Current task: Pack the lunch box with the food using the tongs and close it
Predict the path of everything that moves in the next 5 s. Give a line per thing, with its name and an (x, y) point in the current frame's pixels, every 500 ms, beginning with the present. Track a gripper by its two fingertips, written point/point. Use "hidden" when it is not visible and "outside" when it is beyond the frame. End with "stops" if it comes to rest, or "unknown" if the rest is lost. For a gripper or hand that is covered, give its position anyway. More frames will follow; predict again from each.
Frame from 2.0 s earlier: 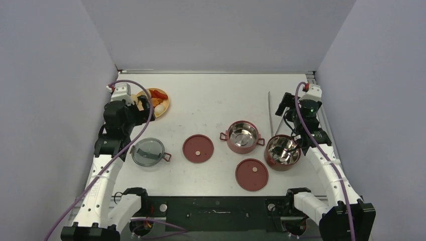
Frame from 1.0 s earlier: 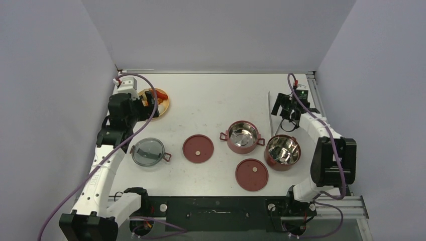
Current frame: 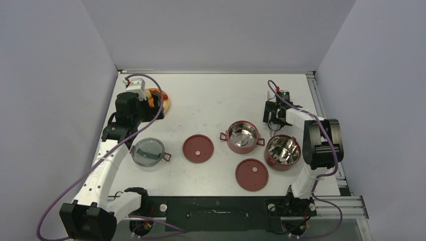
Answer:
metal tongs: (276, 114) (276, 114) (278, 110) (261, 106) (231, 104) (203, 106) (186, 112) (174, 116) (172, 116) stops
robot's left gripper: (142, 109)/(163, 108) (143, 110)/(163, 108) (143, 110)/(163, 108) (143, 110)/(164, 108) (136, 111)/(155, 106) (124, 117)/(140, 107) (126, 119)/(141, 109) (129, 117)/(143, 109) stops
robot's right gripper: (266, 121)/(283, 123) (269, 120)/(281, 122) (272, 112)/(283, 113) (273, 108)/(284, 109) (244, 103)/(254, 101) (197, 117)/(205, 112) (179, 125)/(186, 119) (174, 124)/(181, 118) (171, 122)/(178, 116) (172, 126)/(179, 120) (172, 124)/(178, 120)

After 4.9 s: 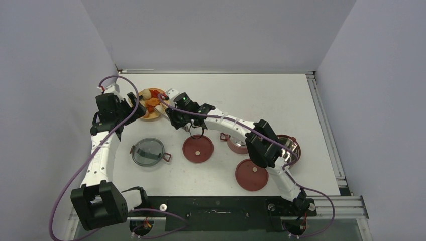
metal tongs: (170, 116) (171, 116) (173, 115) (174, 116) (174, 115) (174, 114) (180, 122) (189, 132) (191, 142) (193, 146) (194, 149)
white steamed bun: (159, 109) (159, 108) (158, 106) (158, 106) (160, 109) (164, 125) (167, 139) (170, 141) (173, 143) stops
robot's right gripper: (172, 124)/(178, 120) (173, 125)/(178, 120) (173, 122)/(178, 118) (174, 123)/(179, 119) (174, 120)/(179, 117) (174, 120)/(178, 117) (180, 128)/(185, 124) (192, 141)/(197, 135) (194, 149)/(200, 144) (194, 154)/(201, 148) (196, 156)/(202, 149)

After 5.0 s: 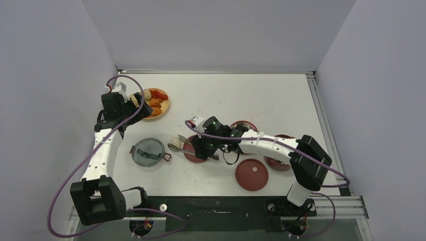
metal tongs: (194, 149) (194, 149) (199, 145) (227, 133) (251, 128) (267, 137) (277, 138) (281, 132) (286, 127) stops
white steamed bun: (175, 142) (176, 140) (183, 135) (215, 118) (243, 111) (262, 121) (274, 121) (279, 113) (285, 105) (286, 103) (283, 102)
dark red steel container: (282, 152) (282, 152) (282, 152) (282, 152) (282, 152) (282, 152) (282, 152) (282, 152) (282, 152) (282, 152) (272, 148)
robot's left gripper: (137, 117)/(152, 109) (138, 117)/(152, 109) (138, 117)/(152, 109) (141, 116)/(156, 110) (146, 117)/(161, 111) (148, 117)/(164, 112) (171, 120)/(186, 119) (242, 128)/(257, 131) (254, 133)/(269, 136) (252, 138)/(269, 144) (250, 135)/(259, 139)
robot's right gripper: (196, 156)/(202, 149) (197, 155)/(202, 149) (197, 149)/(202, 145) (216, 139)/(223, 135) (253, 133)/(261, 132) (270, 145)/(279, 144) (278, 148)/(287, 148) (282, 136)/(291, 137) (283, 131)/(292, 133) (282, 130)/(291, 131) (280, 129)/(289, 130)

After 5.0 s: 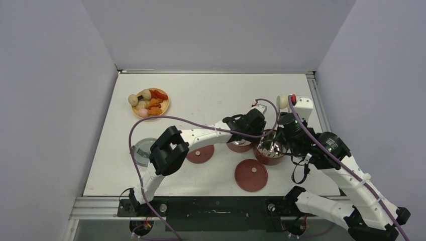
metal tongs: (286, 124) (280, 124) (267, 124) (254, 123) (249, 123) (248, 124) (246, 125) (231, 119) (200, 118) (178, 120) (170, 118)
white steamed bun: (283, 102) (276, 103) (261, 103) (247, 104) (242, 107) (239, 112) (237, 118) hidden hidden hidden (237, 118)
red steel container with side latches: (241, 136) (226, 125) (217, 120) (208, 116) (205, 114) stops
dark red steel container: (271, 147) (255, 135) (246, 126) (237, 118) (234, 116) stops
robot's left gripper: (250, 135)/(258, 138) (240, 128)/(243, 129) (220, 113)/(223, 113) (216, 111)/(230, 110) (193, 97)/(209, 96) (161, 104)/(180, 102) (149, 106)/(168, 104) (130, 107)/(148, 100) stops
robot's right gripper: (280, 130)/(289, 130) (275, 129)/(284, 130) (260, 134)/(268, 134) (247, 129)/(254, 129) (247, 127)/(254, 126) (244, 129)/(253, 129) (244, 128)/(253, 128) (237, 120)/(246, 118) (197, 124)/(205, 119) (179, 129)/(184, 123) (172, 126)/(178, 119)

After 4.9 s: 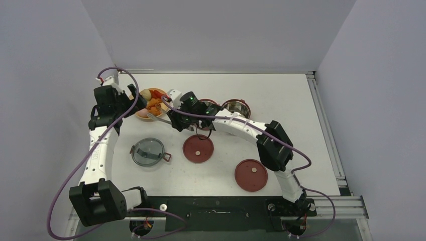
metal tongs: (170, 118) (169, 117) (169, 118) (169, 117) (170, 116) (171, 112) (178, 105) (198, 106) (218, 117) (217, 119) (216, 121)
orange fried chicken piece: (154, 111) (155, 111) (156, 111) (156, 110) (156, 108) (156, 102) (164, 93) (186, 92) (207, 102) (208, 106) (208, 109)
robot's right gripper: (173, 126)/(178, 120) (172, 124)/(177, 118) (172, 124)/(178, 118) (172, 123)/(176, 119) (172, 123)/(176, 118) (172, 119)/(176, 114) (181, 115)/(186, 110) (202, 114)/(207, 110) (218, 124)/(224, 120) (219, 126)/(225, 123) (219, 129)/(225, 126)

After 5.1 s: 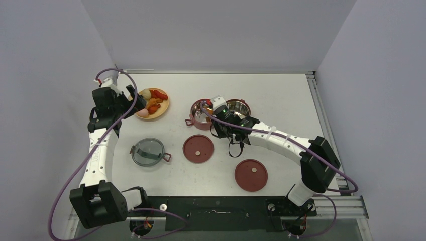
metal tongs: (216, 121) (215, 121) (212, 120) (181, 120) (160, 124) (159, 122) stops
robot's right gripper: (219, 129)/(225, 126) (219, 129)/(224, 125) (211, 127)/(217, 123) (181, 126)/(186, 122) (163, 130)/(169, 126) (159, 128)/(165, 123) (159, 127)/(165, 122) (157, 127)/(163, 123) (158, 127)/(163, 124) (159, 129)/(164, 126) (161, 126)/(166, 122)

